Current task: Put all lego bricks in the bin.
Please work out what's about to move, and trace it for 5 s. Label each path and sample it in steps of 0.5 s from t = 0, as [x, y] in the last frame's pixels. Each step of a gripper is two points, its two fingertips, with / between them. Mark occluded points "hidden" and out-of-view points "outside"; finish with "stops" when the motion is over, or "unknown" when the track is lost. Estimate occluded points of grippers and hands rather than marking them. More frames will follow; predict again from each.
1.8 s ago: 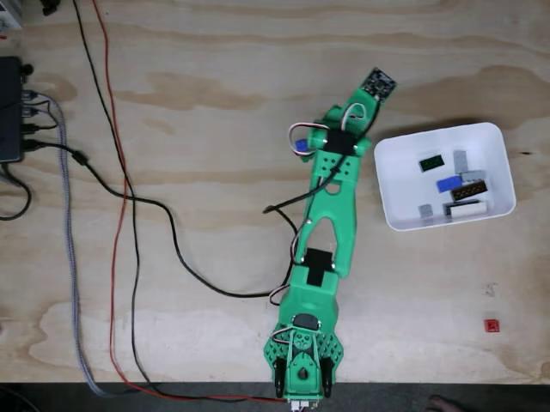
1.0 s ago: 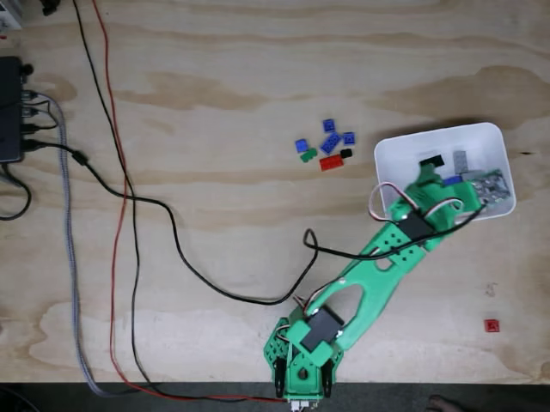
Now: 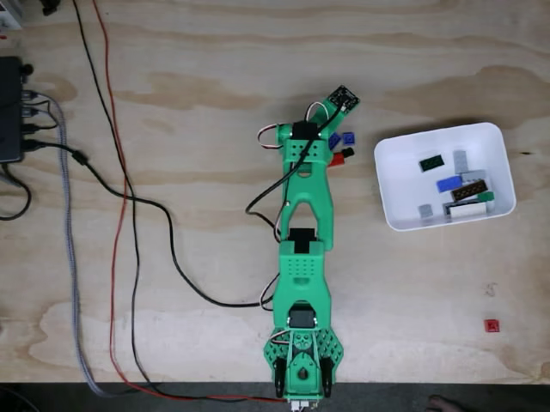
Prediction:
long blue lego brick: [331, 143] [332, 142] [337, 139] hidden hidden hidden hidden [339, 136] hidden hidden [339, 136]
gripper: [312, 160]/[294, 141] [315, 158]/[304, 147] [321, 157]/[319, 156] [324, 157]/[314, 147] [332, 150]/[326, 137] [324, 165]/[316, 151] [330, 156]/[322, 142] [322, 153]/[313, 139] [325, 150]/[319, 142] [349, 143]/[347, 138] [481, 206]/[481, 194]

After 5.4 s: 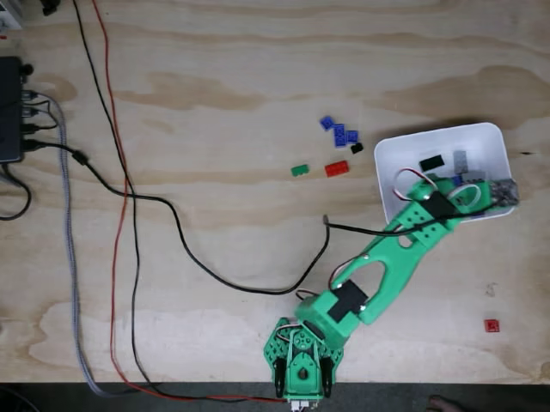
long red lego brick: [337, 168] hidden hidden [382, 145] [392, 160] [408, 185] [412, 190] stops
gripper: [430, 203]/[427, 182] [328, 181]/[316, 165] [344, 179]/[333, 165] [353, 175]/[351, 171] [439, 180]/[437, 174] [407, 156]/[396, 136] [342, 166]/[323, 158] [346, 157]/[327, 151] [341, 131]/[336, 130] [358, 90]/[353, 87] [429, 196]/[427, 191]

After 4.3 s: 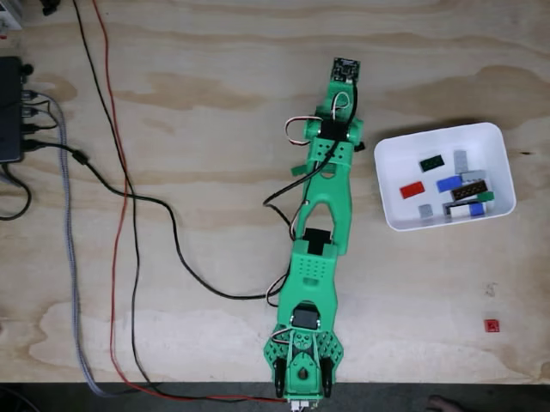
gripper: [343, 121]/[338, 120] [405, 140]/[402, 136] [430, 181]/[422, 159] [345, 133]/[329, 120] [329, 136]/[314, 124] [333, 119]/[316, 109] [337, 113]/[325, 107] [336, 120]/[332, 118] [409, 133]/[405, 128] [446, 178]/[433, 153] [330, 148]/[312, 134]

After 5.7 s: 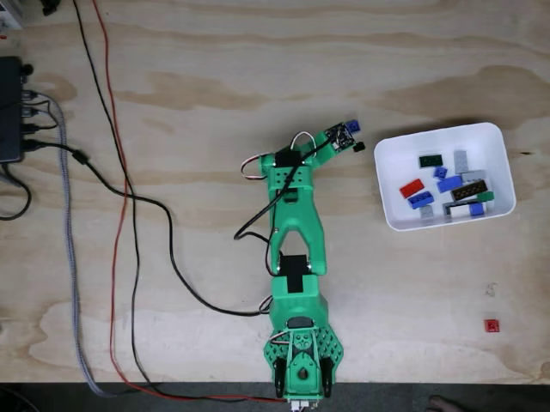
white plastic bin: [445, 177] [445, 177] [445, 177] [445, 177] [445, 177] [445, 177] [445, 177] [445, 177] [445, 177] [460, 179] [463, 179]
green lego brick: [486, 197] [486, 197] [486, 197] [486, 197] [486, 197] [486, 197] [486, 197] [486, 197] [486, 197] [499, 203] [502, 204]
green lego brick: hidden hidden hidden hidden hidden [432, 160] [432, 160] [432, 160] [432, 160] [447, 161] [450, 161]
square blue lego brick: [477, 209] [477, 209] [477, 209] [477, 209] [477, 209] [477, 209] [477, 209] [477, 209] [477, 209] [488, 214] [491, 215]
square blue lego brick: [440, 173] [440, 173] hidden hidden hidden [440, 173] [440, 173] [440, 173] [440, 173] [454, 175] [458, 175]
long blue lego brick: [421, 200] [421, 200] hidden hidden hidden [421, 200] [421, 200] [421, 200] [421, 200] [433, 201] [436, 201]
long red lego brick: [412, 188] [412, 188] hidden hidden hidden [412, 188] [412, 188] [412, 188] [412, 188] [425, 188] [429, 188]
dark green lego plate: [431, 161] [431, 161] hidden hidden hidden [429, 159] [429, 159] [429, 159] [429, 159] [445, 160] [449, 161]
gripper: [295, 177]/[288, 162] [304, 173]/[303, 170] [338, 127]/[336, 124] [446, 159]/[442, 151] [369, 149]/[356, 132] [321, 195]/[310, 179] [351, 154]/[336, 140] [359, 149]/[345, 136] [341, 150]/[327, 138] [373, 143]/[364, 133] [374, 139]/[365, 130]

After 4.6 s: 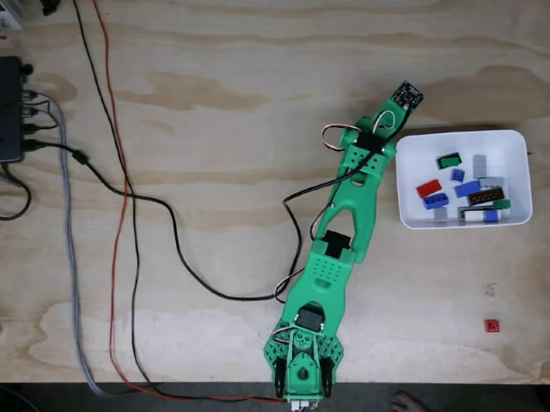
gripper: [376, 143]/[367, 134] [372, 136]/[363, 127] [374, 132]/[367, 126] [363, 123]/[359, 119] [428, 147]/[424, 141] [454, 200]/[447, 169] [466, 273]/[464, 246] [503, 338]/[505, 313] [503, 334]/[503, 316] [509, 329]/[507, 315] [515, 342]/[512, 329]

